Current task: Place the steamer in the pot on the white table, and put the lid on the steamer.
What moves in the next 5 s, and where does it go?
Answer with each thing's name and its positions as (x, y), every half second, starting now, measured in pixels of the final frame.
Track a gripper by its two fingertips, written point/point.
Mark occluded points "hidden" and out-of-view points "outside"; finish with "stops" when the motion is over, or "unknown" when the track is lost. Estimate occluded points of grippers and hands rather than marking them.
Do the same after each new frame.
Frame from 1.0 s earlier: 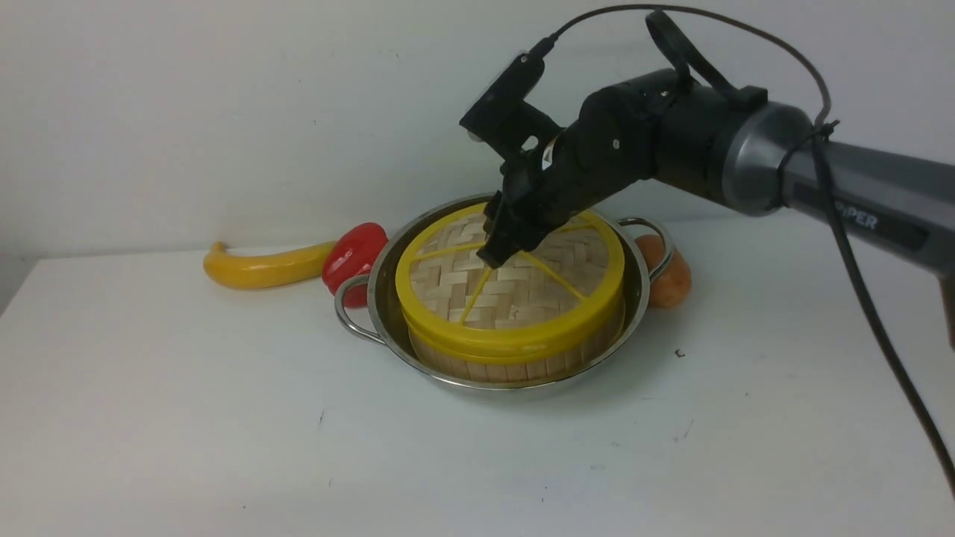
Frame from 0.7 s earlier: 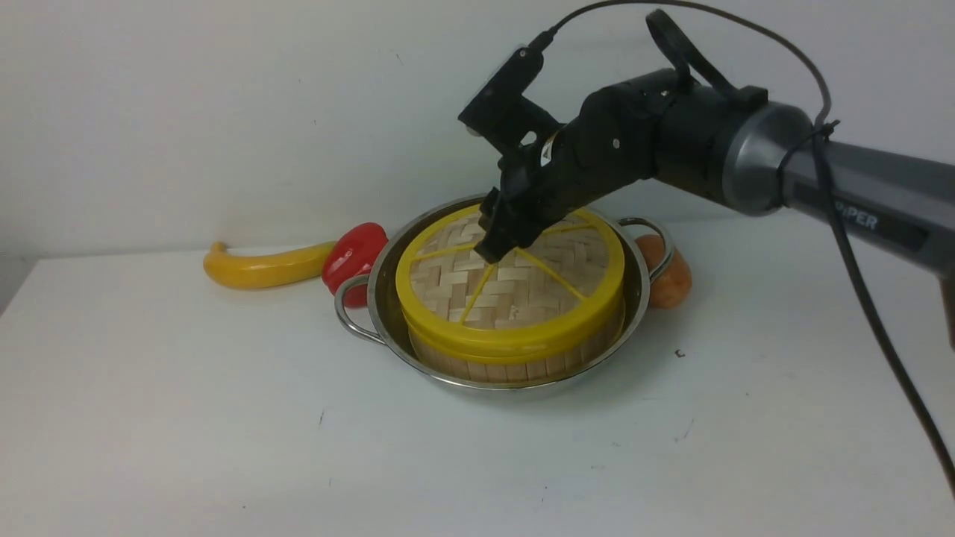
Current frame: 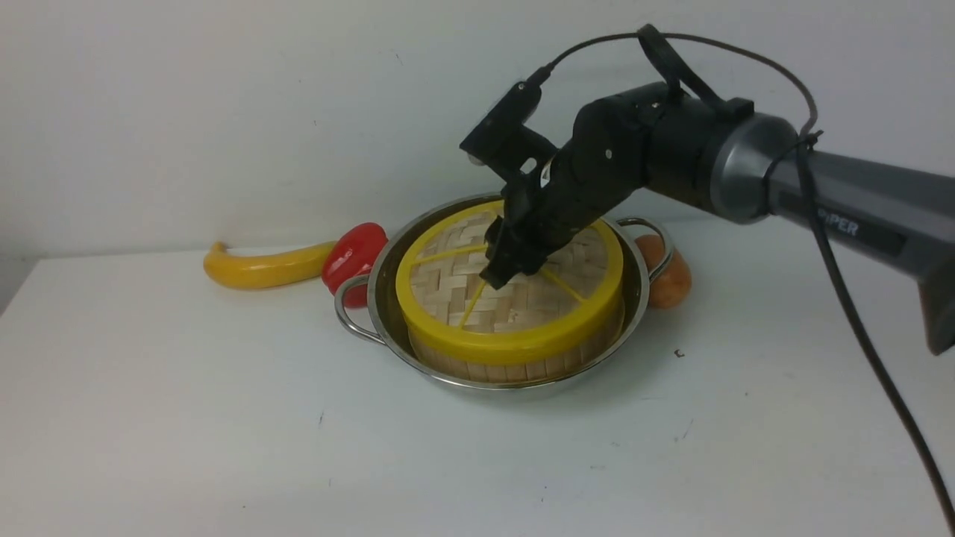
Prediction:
robot's right gripper: (499, 266)/(517, 243) (487, 181)/(509, 157) outside outside outside outside outside outside outside outside outside

